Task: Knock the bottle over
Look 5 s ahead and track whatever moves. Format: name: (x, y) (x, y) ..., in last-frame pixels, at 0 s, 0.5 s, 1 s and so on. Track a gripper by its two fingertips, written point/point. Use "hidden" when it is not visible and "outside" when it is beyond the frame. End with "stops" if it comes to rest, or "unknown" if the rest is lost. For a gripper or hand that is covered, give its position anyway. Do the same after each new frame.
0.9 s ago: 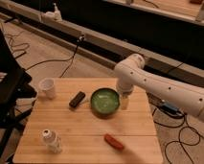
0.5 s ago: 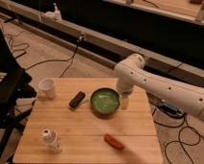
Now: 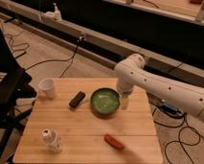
white plastic bottle: (52, 141) (52, 141) (52, 141) (52, 141) (52, 141) (52, 141) (52, 141) (52, 141) (52, 141) (48, 139) (37, 141)
robot's right gripper: (124, 109)/(120, 89) (124, 109)/(120, 89) (123, 106)/(121, 93) (120, 102)/(120, 100) (108, 112)/(108, 111) (92, 128)/(92, 127) (84, 136)/(83, 134) (83, 138)/(81, 137) (71, 150)/(70, 149) (54, 156)/(53, 155) (53, 136)/(52, 135)

